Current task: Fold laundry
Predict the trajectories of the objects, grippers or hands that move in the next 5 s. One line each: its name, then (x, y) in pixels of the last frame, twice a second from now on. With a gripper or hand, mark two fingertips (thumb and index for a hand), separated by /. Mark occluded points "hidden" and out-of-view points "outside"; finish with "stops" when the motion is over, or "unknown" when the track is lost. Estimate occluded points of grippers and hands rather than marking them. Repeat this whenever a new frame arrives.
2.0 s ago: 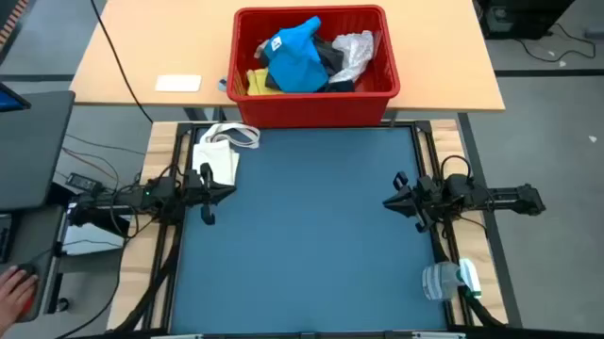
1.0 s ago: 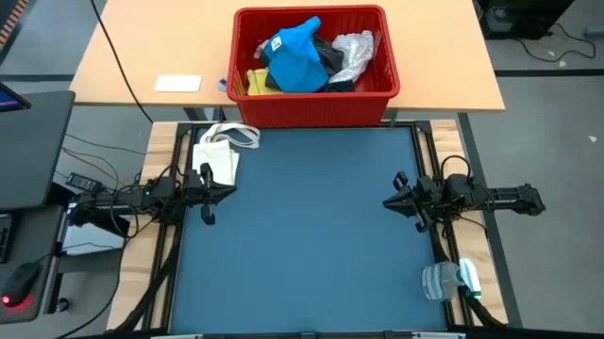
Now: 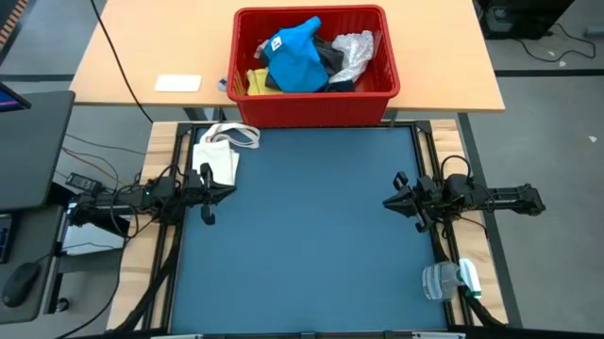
blue shorts: (294, 57) (294, 57) (294, 57) (294, 57) (294, 57) (294, 57) (295, 59) (299, 65) (303, 71) (298, 126) (297, 222)
human hand: outside outside outside outside outside (244, 251)/(264, 255) (246, 250)/(266, 253) (242, 273)/(262, 274) (238, 297)/(257, 296) (236, 311)/(255, 309) outside
robot's left gripper: (237, 190)/(237, 190) (234, 185)/(234, 185) (237, 169)/(237, 169) (256, 132)/(256, 132) (264, 58)/(270, 61) (280, 35)/(287, 40) (286, 44)/(291, 53) (286, 50)/(289, 55) (295, 18)/(295, 18) (296, 112)/(296, 112) (312, 220)/(312, 221)
robot's right gripper: (384, 206)/(382, 203) (384, 206)/(383, 203) (397, 164)/(396, 162) (386, 150)/(385, 151) (363, 128)/(364, 128) (342, 133)/(344, 133) (344, 128)/(350, 125) (344, 124)/(350, 122) (344, 127)/(344, 127) (337, 145)/(337, 145) (337, 175)/(337, 174)

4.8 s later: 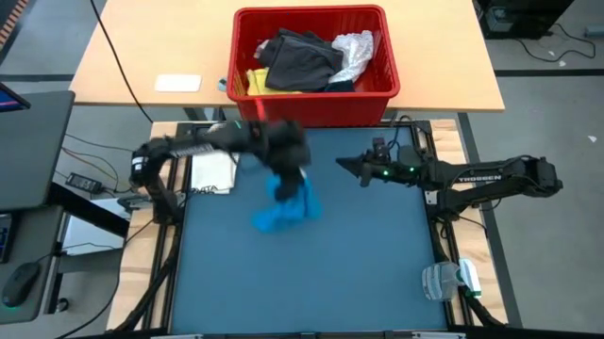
blue shorts: (288, 202) (311, 251) (308, 250) (307, 246) (306, 232) (308, 226) (312, 229) (316, 220) (321, 203) (316, 205) (311, 208)
robot's left gripper: (306, 188)/(306, 188) (296, 218)/(298, 222) (281, 215)/(286, 224) (281, 234)/(287, 239) (295, 200)/(296, 200) (284, 229)/(286, 230) (285, 193)/(293, 195) (302, 207)/(306, 208) (305, 198)/(305, 198) (284, 219)/(288, 226) (274, 216)/(280, 225)
robot's right gripper: (336, 162)/(336, 162) (339, 186)/(340, 185) (340, 211)/(344, 209) (328, 227)/(334, 224) (321, 194)/(321, 194) (345, 237)/(348, 231) (345, 216)/(352, 216) (350, 217)/(359, 216) (347, 197)/(353, 195) (339, 202)/(345, 197) (309, 180)/(312, 173)

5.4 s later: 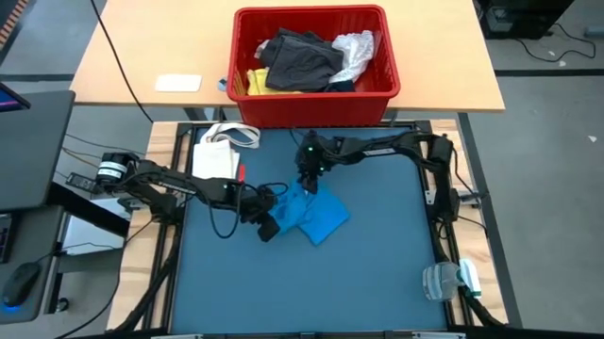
blue shorts: (308, 210) (315, 211) (322, 212) (326, 214) (328, 218) (331, 221) (331, 222) (328, 216) (328, 193) (325, 211) (317, 213)
robot's left gripper: (271, 218)/(277, 228) (273, 214)/(279, 223) (290, 200)/(295, 211) (300, 210)/(302, 222) (304, 206)/(307, 217) (309, 213)/(309, 214) (305, 217)/(305, 218) (305, 207)/(305, 207) (290, 179)/(290, 179) (287, 197)/(287, 198) (277, 187)/(279, 188)
robot's right gripper: (297, 183)/(298, 174) (311, 186)/(311, 185) (337, 190)/(337, 190) (355, 215)/(355, 215) (354, 220)/(354, 220) (355, 224)/(356, 219) (355, 225)/(358, 213) (348, 219)/(348, 218) (361, 177)/(361, 176) (365, 197)/(365, 196) (338, 169)/(344, 163)

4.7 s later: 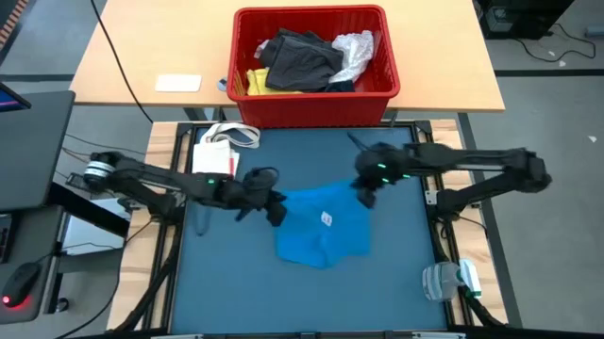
blue shorts: (323, 224) (312, 206) (298, 204) (294, 212) (300, 216) (307, 226) (315, 234) (324, 241) stops
robot's left gripper: (285, 195)/(285, 196) (272, 181)/(274, 182) (255, 177)/(257, 178) (252, 198)/(254, 200) (264, 201)/(267, 203) (256, 198)/(259, 200) (272, 227)/(272, 235) (280, 246)/(275, 254) (280, 248)/(276, 254) (277, 257)/(276, 257) (274, 271)/(274, 271)
robot's right gripper: (349, 182)/(350, 181) (332, 177)/(340, 171) (306, 205)/(311, 200) (348, 219)/(352, 214) (301, 235)/(304, 231) (305, 257)/(308, 253) (324, 263)/(327, 258) (345, 304)/(347, 295) (332, 306)/(333, 295) (325, 308)/(326, 296) (341, 306)/(341, 305)

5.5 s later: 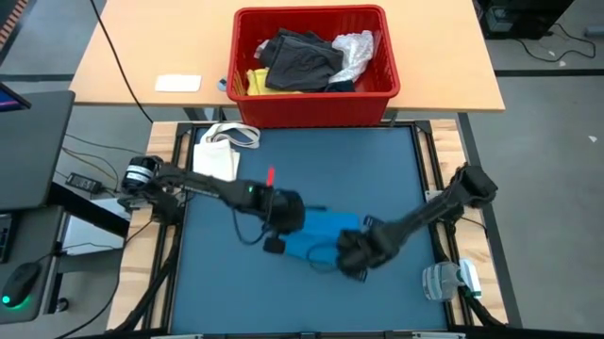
blue shorts: (321, 234) (324, 225) (327, 221) (327, 221) (322, 223) (318, 224) (313, 226) (313, 226) (316, 228) (318, 229) (312, 192)
robot's left gripper: (295, 228)/(295, 228) (296, 204)/(296, 205) (292, 190)/(294, 196) (305, 223)/(307, 227) (295, 208)/(296, 214) (290, 188)/(292, 193) (276, 199)/(285, 203) (283, 197)/(294, 201) (293, 198)/(299, 202) (295, 199)/(298, 202) (299, 168)/(299, 169)
robot's right gripper: (358, 248)/(358, 248) (355, 219)/(355, 218) (359, 213)/(364, 208) (347, 226)/(352, 221) (336, 265)/(339, 262) (321, 239)/(326, 236) (316, 202)/(325, 193) (316, 184)/(324, 175) (314, 202)/(322, 195) (312, 202)/(313, 201) (312, 167)/(312, 166)

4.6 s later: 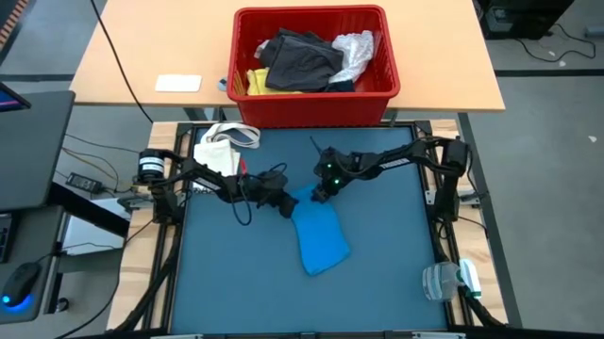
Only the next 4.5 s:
blue shorts: (318, 230) (311, 183) (307, 212) (306, 218) (307, 216) (304, 213) (304, 212) (284, 217) (251, 225) (218, 233)
robot's left gripper: (297, 200)/(299, 202) (297, 158)/(298, 160) (296, 211)/(296, 213) (295, 220)/(295, 222) (294, 206)/(295, 207) (289, 188)/(293, 194) (308, 201)/(310, 209) (289, 216)/(294, 220) (236, 230)/(241, 234) (216, 226)/(221, 230)
robot's right gripper: (312, 200)/(313, 200) (314, 156)/(314, 155) (316, 213)/(317, 212) (313, 228)/(314, 226) (320, 211)/(324, 207) (315, 211)/(321, 208) (317, 206)/(324, 204) (318, 207)/(325, 204) (320, 210)/(326, 205) (325, 220)/(329, 215)

